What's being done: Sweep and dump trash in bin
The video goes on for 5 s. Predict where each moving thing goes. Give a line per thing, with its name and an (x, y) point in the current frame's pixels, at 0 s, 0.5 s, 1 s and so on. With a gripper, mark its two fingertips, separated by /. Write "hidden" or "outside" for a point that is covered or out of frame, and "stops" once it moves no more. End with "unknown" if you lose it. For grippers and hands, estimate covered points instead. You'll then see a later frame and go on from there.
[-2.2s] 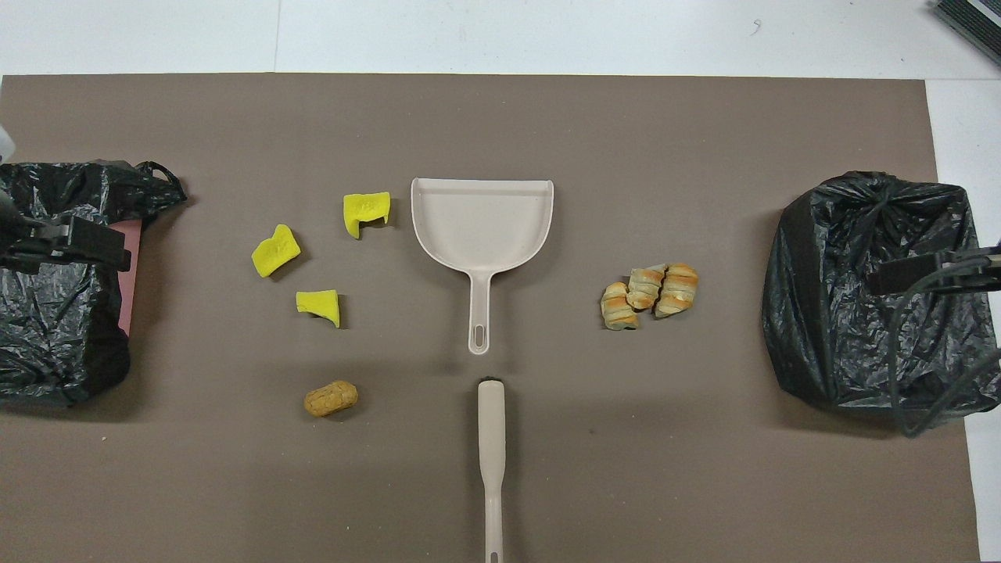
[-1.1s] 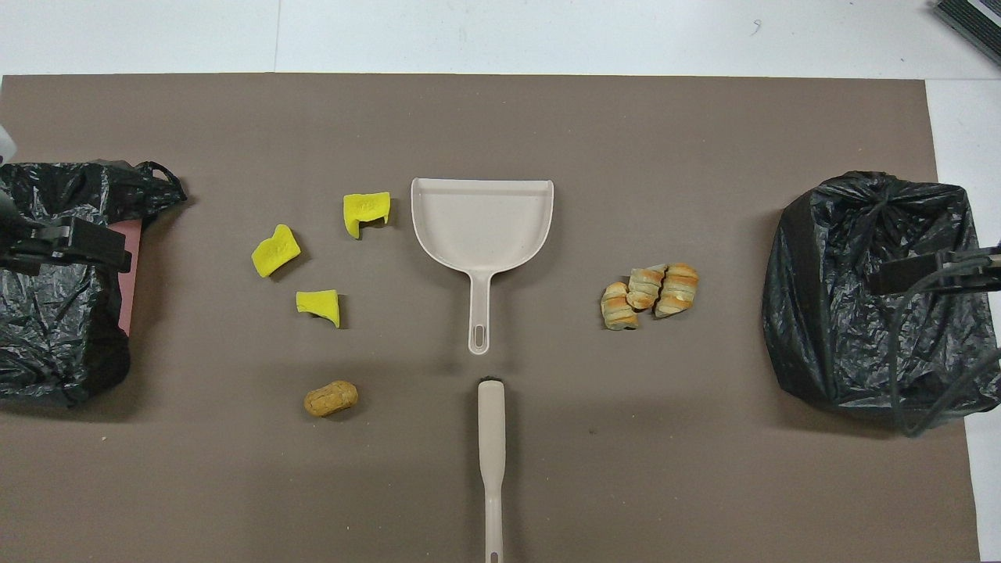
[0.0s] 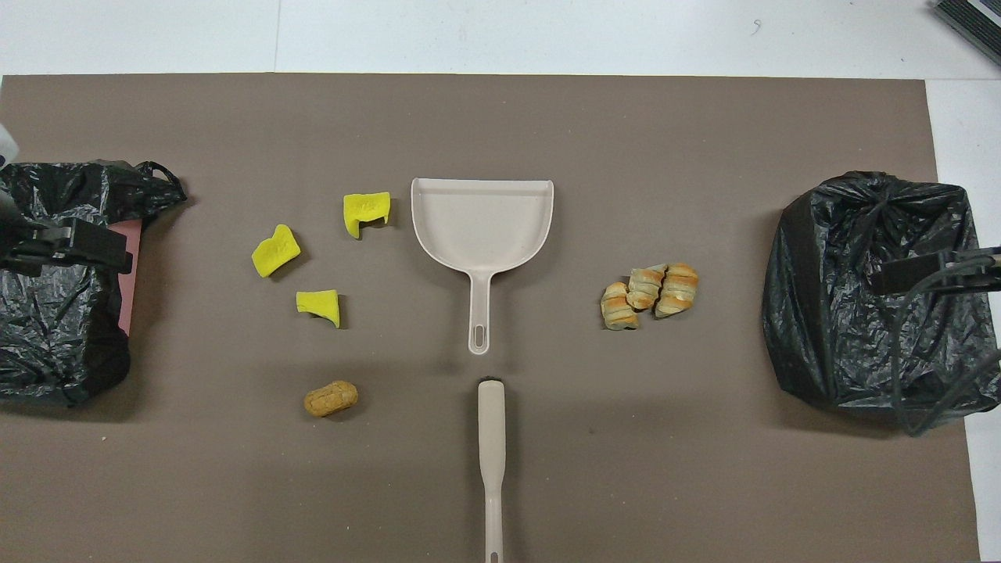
robot's left gripper: (122, 263)/(35, 266) (124, 265)/(38, 269) (126, 268)/(39, 271) (193, 292)/(114, 289) (256, 315)/(181, 309) (278, 319)/(203, 314) (296, 325)/(221, 321) (333, 349)/(261, 341) (393, 379)/(323, 373) (440, 392)/(370, 389) (510, 431)/(445, 425)

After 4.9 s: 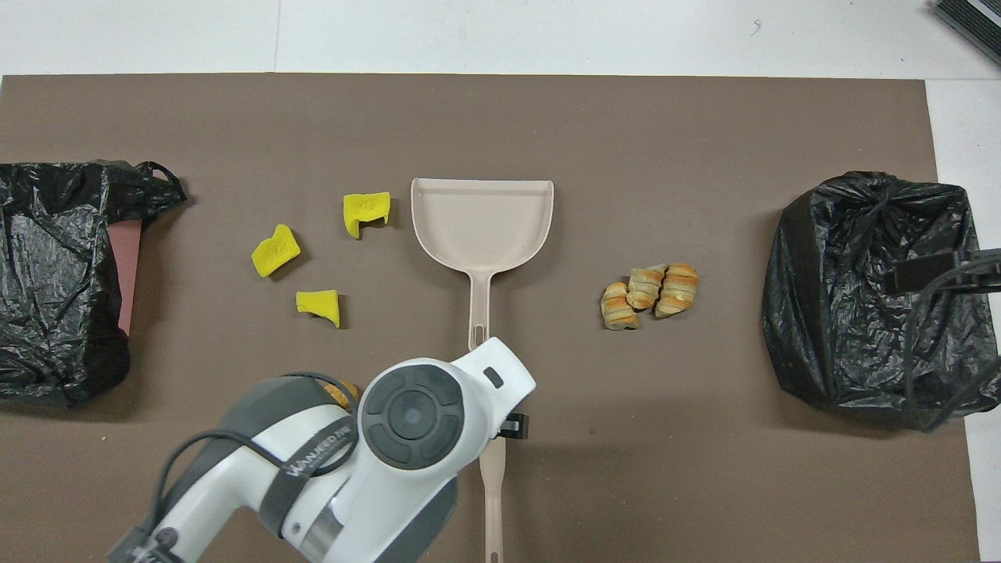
beige hand brush: (491, 469) (491, 469) (491, 469) (492, 471) (487, 473) (458, 464) (387, 441) (287, 431) (286, 443) (316, 401) (317, 344)
brown nugget: (330, 399) (330, 399) (330, 399) (330, 399) (330, 399) (330, 399) (330, 399) (330, 399) (330, 399) (343, 382) (355, 368)
robot's left gripper: (502, 422)/(435, 416) (527, 486)/(467, 483) (515, 500)/(482, 500) (516, 506)/(476, 507) (506, 511)/(489, 512) (473, 498)/(456, 501) (392, 439)/(374, 445) (296, 435)/(279, 446) (304, 471)/(289, 484) (348, 422)/(337, 435) (349, 362)/(337, 375)
robot's right gripper: (979, 282)/(892, 283) (979, 282)/(892, 283) (979, 282)/(892, 283) (979, 282)/(892, 283) (979, 282)/(892, 283) (973, 284)/(885, 288) (829, 274)/(749, 277) (614, 281)/(548, 279) (517, 314)/(459, 308) (514, 298)/(456, 291) (501, 305)/(471, 303)

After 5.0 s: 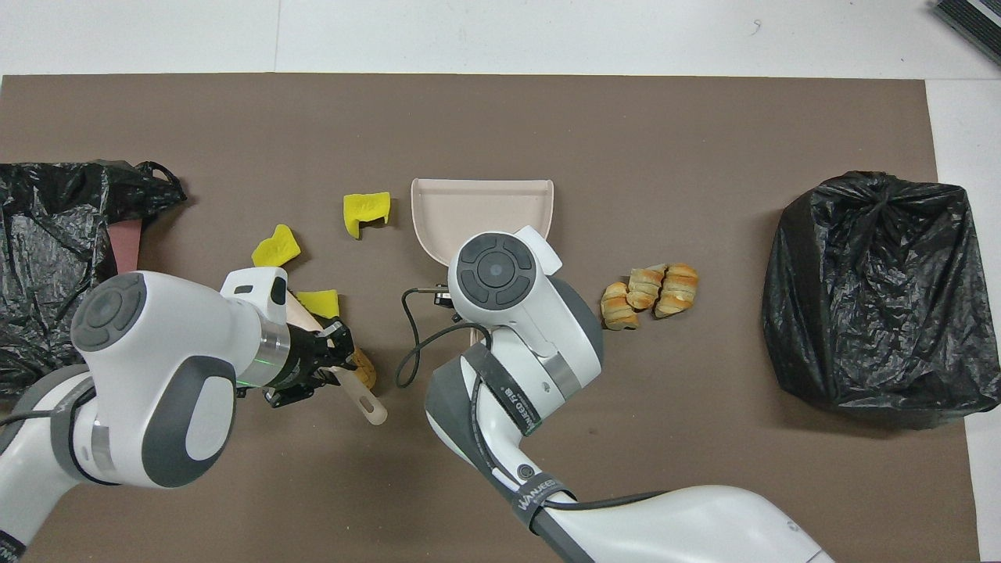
beige dustpan: (482, 241) (479, 222) (512, 263) (506, 314) (494, 336) (491, 342) (491, 342) (491, 342) (492, 344) (494, 349) (504, 349)
beige hand brush: (318, 344) (253, 307) (221, 303) (251, 317) (313, 336) (384, 364) (421, 388) (363, 398) (334, 417) (360, 425) (427, 395)
yellow sponge piece: (275, 250) (275, 250) (275, 250) (300, 253) (367, 268) (444, 302) (497, 317) stops
yellow sponge piece: (319, 306) (319, 306) (319, 306) (326, 310) (357, 323) (410, 346) hidden hidden (344, 382) hidden hidden
brown nugget: (355, 368) (355, 366) (355, 366) (355, 366) (362, 372) (385, 391) hidden hidden (385, 391) (393, 387) (444, 362)
robot's left gripper: (349, 363)/(337, 375) (275, 332)/(261, 342) (229, 335)/(213, 338) (249, 346)/(234, 345) (303, 368)/(288, 365) (386, 396)/(372, 391) (427, 419)/(412, 414) (349, 404)/(333, 402) (338, 454)/(321, 460) (380, 452)/(364, 458) (455, 427)/(440, 432)
robot's right gripper: (501, 305)/(471, 303) (512, 285)/(493, 290) (595, 298)/(581, 316) (584, 339)/(576, 359) (571, 356)/(563, 375) (567, 364)/(559, 383) (567, 365)/(560, 383) (567, 365)/(559, 383) (567, 365)/(560, 383) (578, 357)/(574, 376) (581, 355)/(578, 374)

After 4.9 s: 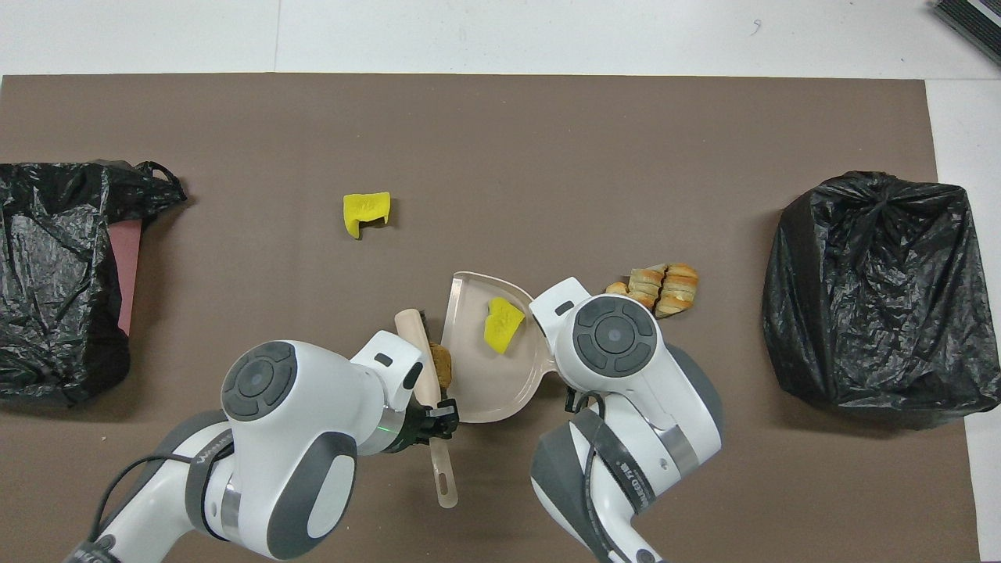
beige dustpan: (504, 349) (504, 349) (500, 349) (499, 350) (497, 349) (496, 350) (496, 350) (497, 352) (504, 359) (513, 369) (516, 374)
beige hand brush: (427, 402) (430, 356) (360, 277) (312, 213) (312, 214) (329, 267) (368, 325) (397, 380) (365, 414) (358, 434) (413, 445)
yellow sponge piece: (502, 324) (508, 318) (510, 318) (509, 319) (510, 318) (509, 320) (508, 321) (517, 330) (522, 331) (524, 337) (526, 339)
yellow sponge piece: (366, 211) (366, 211) (366, 211) (366, 211) (372, 216) (398, 238) (438, 289) (474, 337) (475, 350) (480, 367) (485, 374)
brown nugget: (438, 366) (477, 338) (479, 335) (479, 336) (478, 332) (477, 333) (477, 333) (500, 358) (510, 365) (520, 373) (524, 377)
robot's left gripper: (446, 429)/(430, 434) (450, 383)/(434, 388) (366, 309)/(351, 313) (317, 247)/(301, 247) (304, 252)/(288, 247) (310, 298)/(297, 289) (349, 356)/(336, 346) (392, 412)/(378, 403) (373, 439)/(356, 436) (369, 453)/(352, 459) (436, 468)/(421, 475)
robot's right gripper: (581, 355)/(578, 374) (581, 355)/(578, 375) (580, 360)/(575, 380) (581, 358)/(577, 377) (576, 370)/(569, 389) (575, 371)/(568, 390) (575, 371)/(567, 390) (575, 372)/(568, 390) (581, 365)/(577, 385) (595, 354)/(596, 374) (597, 352)/(599, 372)

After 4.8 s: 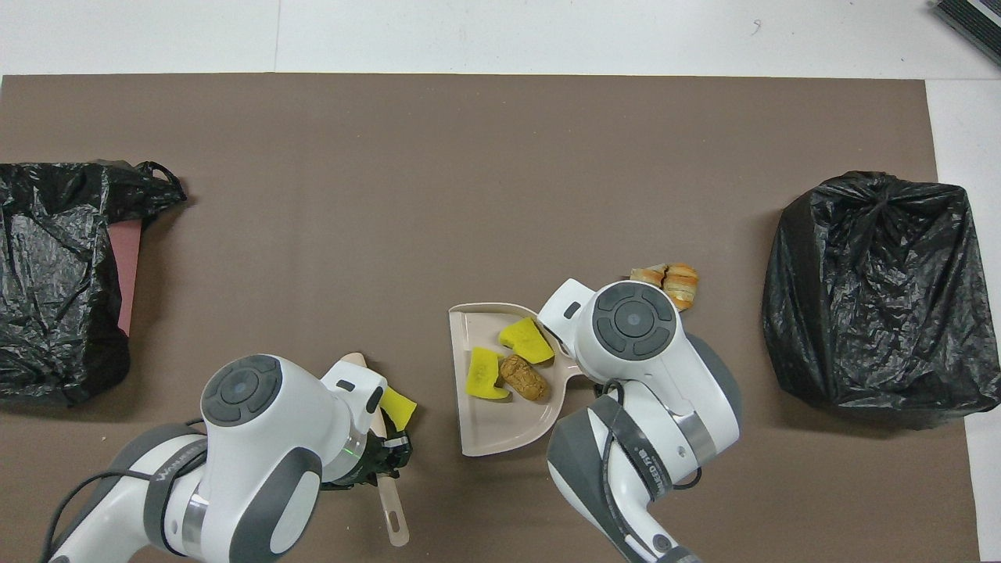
beige dustpan: (516, 374) (516, 374) (516, 374) (520, 370) (557, 341) (669, 283) (827, 247) (958, 286) (978, 323) (982, 336) (993, 319)
beige hand brush: (374, 443) (462, 449) (486, 416) (464, 382) (428, 387) (437, 428) (449, 444) (454, 440) stops
yellow sponge piece: (526, 339) (526, 339) (526, 338) (528, 334) (567, 307) (682, 252) (843, 219) (983, 252) (962, 279) (933, 308) (915, 311)
yellow sponge piece: (396, 408) hidden hidden (494, 391) (522, 364) (619, 304) (771, 267) (910, 311) (938, 363) (926, 375) (942, 368)
yellow sponge piece: (485, 374) (485, 374) (494, 358) (497, 352) (528, 327) (637, 266) (797, 229) (929, 269) (902, 308) (854, 316) (854, 316)
brown nugget: (524, 377) (524, 377) (529, 376) (533, 372) (568, 346) (676, 293) (832, 262) (972, 296) (945, 329) (863, 338) (863, 338)
robot's left gripper: (395, 469)/(379, 476) (486, 475)/(471, 480) (519, 445)/(504, 452) (505, 396)/(491, 405) (434, 405)/(417, 411) (462, 466)/(446, 470) (466, 473)/(451, 477) (468, 470)/(453, 473) (476, 444)/(426, 455) (428, 351)/(368, 371) (347, 303)/(277, 315)
robot's right gripper: (597, 352)/(599, 372) (598, 351)/(600, 371) (598, 352)/(600, 372) (598, 352)/(600, 372) (634, 332)/(634, 352) (756, 287)/(751, 310) (943, 271)/(936, 294) outside outside outside outside

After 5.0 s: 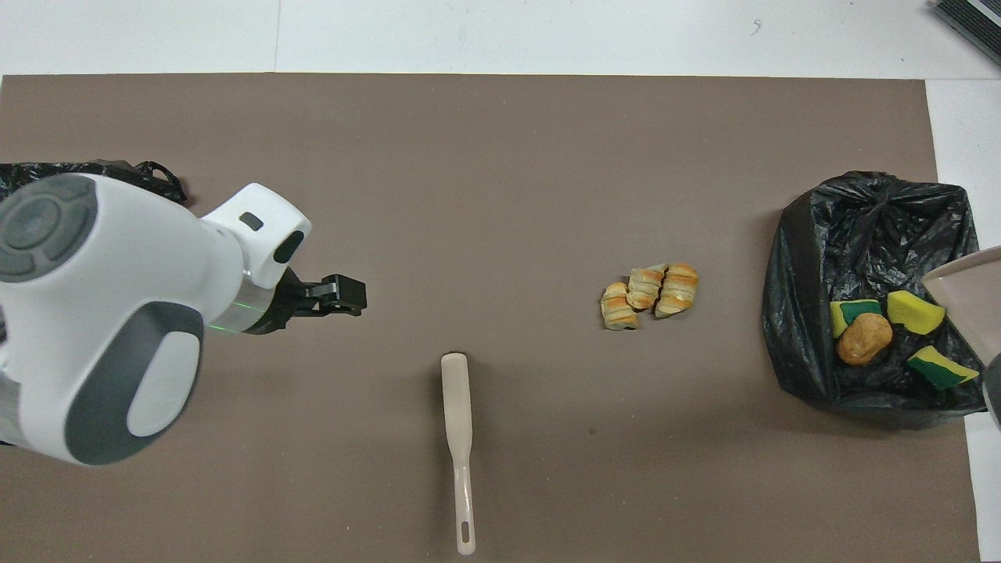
beige dustpan: (993, 319) (973, 317) (816, 292) (664, 260) (549, 221) (483, 201) (459, 208) stops
yellow sponge piece: (915, 311) (910, 300) hidden hidden (929, 286) stops
robot's left gripper: (348, 303)/(278, 315) (229, 289)/(154, 292) (166, 287)/(81, 285) (138, 279)/(47, 273) (141, 273)/(50, 267) (145, 274)/(55, 268) (141, 273)/(51, 268) (129, 272)/(39, 268) (130, 272)/(39, 268) (130, 272)/(39, 268) (150, 268)/(61, 262)
robot's right gripper: outside outside (948, 315)/(943, 344) (720, 320)/(700, 336) (585, 298)/(563, 303) (489, 273)/(468, 274) (475, 271)/(456, 272) (478, 273)/(434, 275) (498, 366)/(434, 374) (504, 466)/(442, 480) (504, 487)/(446, 500)

